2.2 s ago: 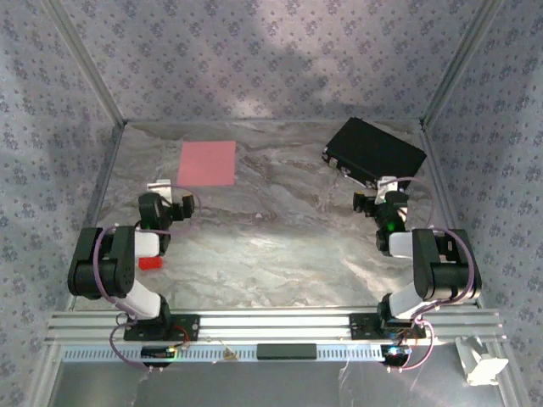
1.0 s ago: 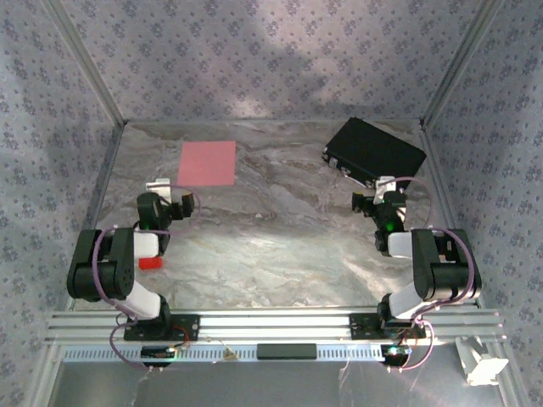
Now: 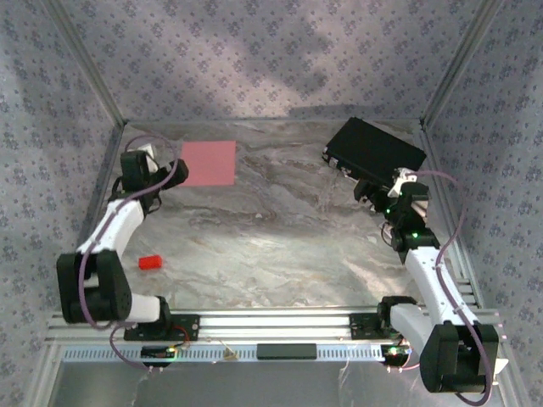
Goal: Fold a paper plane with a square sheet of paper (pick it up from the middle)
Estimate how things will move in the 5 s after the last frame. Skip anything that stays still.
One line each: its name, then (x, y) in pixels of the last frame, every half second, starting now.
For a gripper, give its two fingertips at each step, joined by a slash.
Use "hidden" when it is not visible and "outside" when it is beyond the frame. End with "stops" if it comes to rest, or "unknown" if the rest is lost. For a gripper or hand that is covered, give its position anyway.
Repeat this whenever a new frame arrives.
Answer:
pink paper sheet: (207, 163) (207, 163) (210, 165) (222, 179) (228, 195) (230, 196) (237, 203) (256, 225) (267, 239) stops
robot's left gripper: (155, 178)/(181, 167) (190, 172)/(209, 160) (202, 179)/(220, 168) (220, 198)/(239, 191) (219, 187)/(240, 179) (222, 192)/(242, 183) (230, 205)/(250, 196) (261, 235)/(282, 223) (255, 222)/(283, 217) (253, 227)/(279, 227) (254, 232)/(281, 235)
robot's right gripper: (361, 183)/(387, 192) (334, 190)/(357, 198) (330, 187)/(356, 192) (336, 191)/(364, 195) (336, 194)/(363, 198) (334, 196)/(362, 200) (337, 197)/(362, 205) (337, 209)/(359, 222) (335, 216)/(356, 230) (335, 221)/(357, 236) (331, 227)/(354, 239)

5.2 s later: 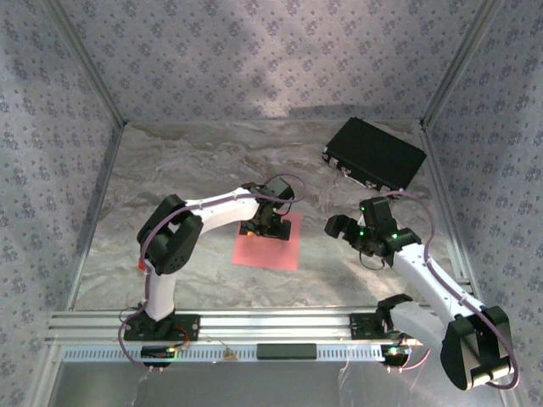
pink paper sheet: (267, 239) (267, 239) (267, 239) (268, 239) (271, 239) (274, 231) (284, 219) (293, 222) (296, 224) (297, 227) (298, 231)
robot's left gripper: (253, 233)/(281, 237) (250, 235)/(279, 238) (253, 236)/(281, 240) (254, 237)/(281, 240) (260, 237)/(279, 239) (266, 231)/(278, 231) (275, 219)/(284, 215) (286, 221)/(293, 216) (289, 225)/(295, 219) (289, 228)/(295, 222) (287, 238)/(296, 231)
robot's right gripper: (329, 228)/(353, 240) (325, 230)/(349, 242) (325, 230)/(349, 243) (326, 231)/(350, 243) (329, 227)/(355, 240) (337, 226)/(362, 242) (337, 218)/(360, 233) (335, 217)/(356, 232) (331, 218)/(351, 232) (327, 220)/(347, 234) (325, 223)/(345, 237)

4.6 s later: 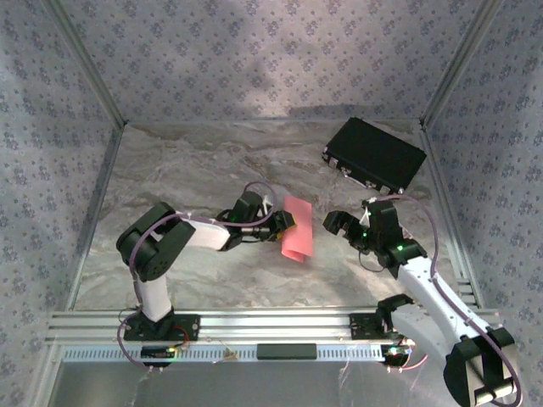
pink paper sheet: (297, 228) (298, 232) (293, 236) (289, 237) stops
robot's left gripper: (290, 230)/(296, 224) (286, 238)/(296, 231) (273, 238)/(289, 233) (271, 238)/(285, 236) (271, 238)/(285, 237) (271, 238)/(284, 238) (271, 238)/(284, 238) (271, 238)/(285, 237) (272, 237)/(285, 232) (274, 238)/(286, 233) (273, 239)/(283, 236)
robot's right gripper: (326, 221)/(347, 235) (325, 223)/(345, 237) (323, 224)/(344, 238) (319, 225)/(340, 238) (318, 226)/(340, 239) (316, 229)/(334, 238) (304, 237)/(305, 238) (297, 242)/(298, 242) stops

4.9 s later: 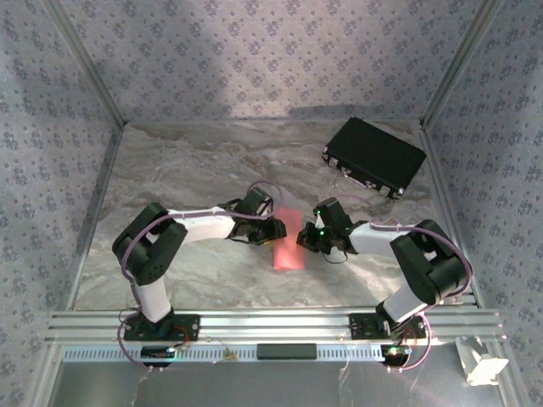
robot's left gripper: (274, 239)/(284, 236) (273, 239)/(283, 237) (272, 239)/(283, 237) (273, 240)/(283, 237) (273, 240)/(284, 237) (272, 240)/(283, 238) (272, 241)/(283, 239) (272, 241)/(283, 239) (272, 241)/(283, 239) (273, 239)/(285, 236) (280, 220)/(280, 220)
robot's right gripper: (298, 242)/(298, 242) (323, 217)/(327, 219) (327, 228)/(331, 231) (328, 231)/(332, 234) (327, 233)/(331, 235) (326, 235)/(329, 237) (315, 239)/(317, 240) (300, 237)/(300, 237) (293, 237)/(293, 237) stops

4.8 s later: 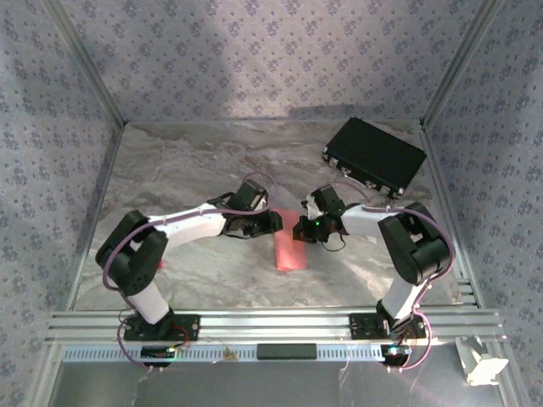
robot's left gripper: (269, 230)/(280, 228) (286, 226)/(286, 226) (283, 227)/(283, 227) (278, 233)/(278, 233) (279, 225)/(279, 225) (277, 224)/(277, 224) (278, 221)/(278, 221) (277, 216)/(277, 216) (277, 211)/(277, 211) (275, 207)/(275, 207) (268, 200)/(268, 200)

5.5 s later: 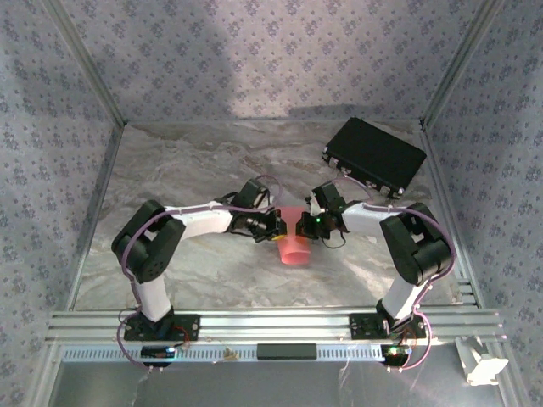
robot's left gripper: (287, 234)/(287, 234) (286, 237)/(286, 237) (281, 244)/(281, 244) (284, 238)/(284, 238) (279, 253)/(279, 253) (281, 249)/(281, 249) (282, 256)/(282, 256) (281, 267)/(281, 267) (282, 258)/(282, 258) (283, 242)/(283, 242) (280, 242)/(280, 242)

